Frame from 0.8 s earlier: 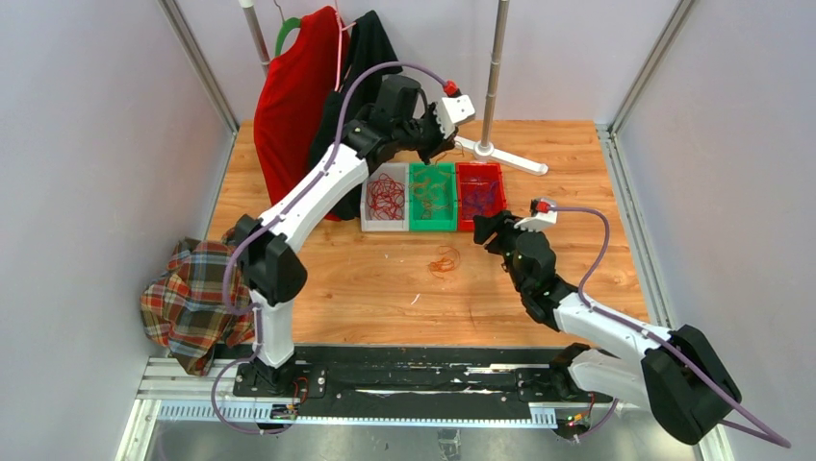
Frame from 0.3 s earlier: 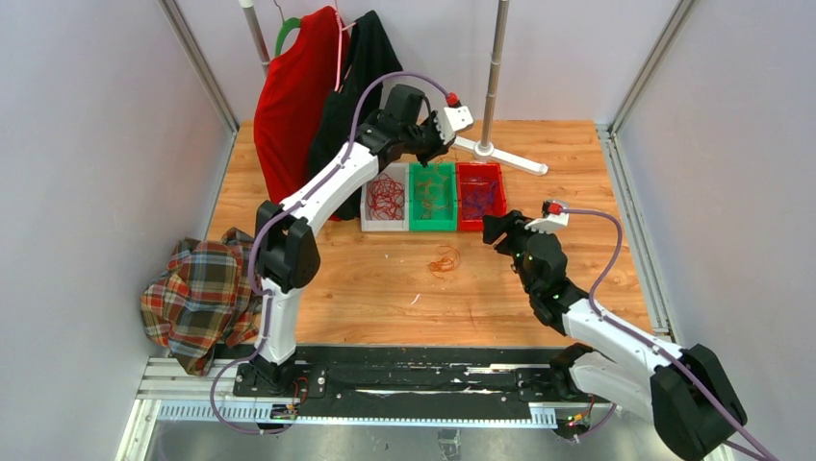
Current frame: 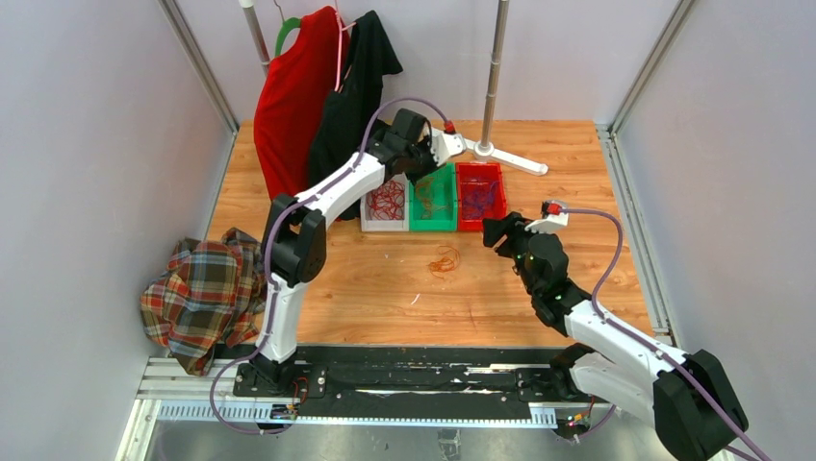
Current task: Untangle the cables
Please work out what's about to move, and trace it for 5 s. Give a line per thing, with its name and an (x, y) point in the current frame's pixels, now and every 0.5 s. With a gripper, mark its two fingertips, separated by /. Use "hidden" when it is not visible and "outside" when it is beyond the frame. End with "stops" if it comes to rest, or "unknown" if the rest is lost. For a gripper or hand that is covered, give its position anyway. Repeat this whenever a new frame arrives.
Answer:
orange cable bundle: (444, 261) (444, 261) (444, 261) (439, 268) (432, 265) (422, 248) (422, 237) (418, 219) (421, 208) (428, 202) (430, 204)
robot's left gripper: (429, 171)/(429, 171) (422, 179)/(428, 198) (403, 129)/(422, 158) (360, 132)/(386, 160) (374, 179)/(393, 204) (401, 203)/(409, 227) (413, 221)/(414, 225) (410, 209)/(410, 209) (414, 197)/(414, 197) (422, 199)/(422, 199) (424, 189)/(424, 189)
robot's right gripper: (486, 218)/(506, 223) (486, 218)/(506, 223) (461, 221)/(486, 225) (443, 248)/(457, 249) (440, 229)/(441, 229) (428, 213)/(429, 213) (420, 211)/(421, 211) (422, 208)/(426, 207) (414, 209)/(428, 205) (420, 199)/(434, 198) (440, 221)/(449, 221)

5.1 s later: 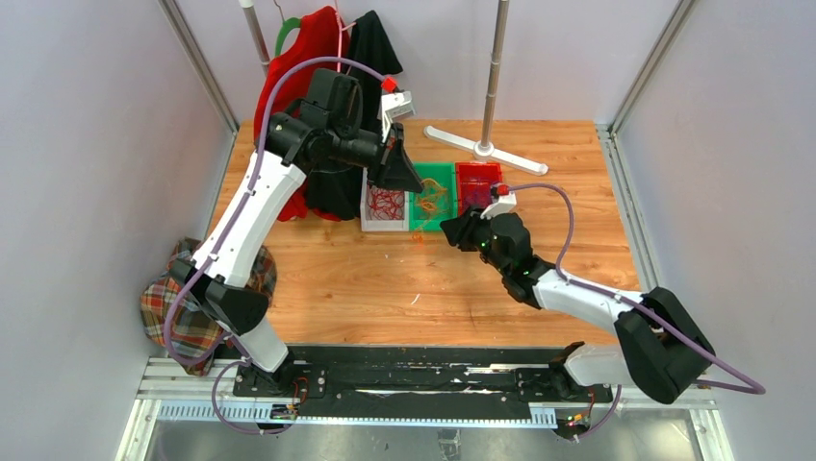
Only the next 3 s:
robot's left gripper: (424, 188)/(424, 188) (432, 177)/(432, 177) (422, 170)/(436, 186) (391, 165)/(412, 189) (310, 221)/(340, 236) (304, 235)/(335, 249) (294, 231)/(327, 239)
robot's right gripper: (442, 222)/(451, 223) (463, 222)/(475, 223) (475, 219)/(501, 221) (493, 218)/(524, 220) (540, 228)/(573, 236) (575, 242)/(606, 257) (558, 237)/(589, 245)

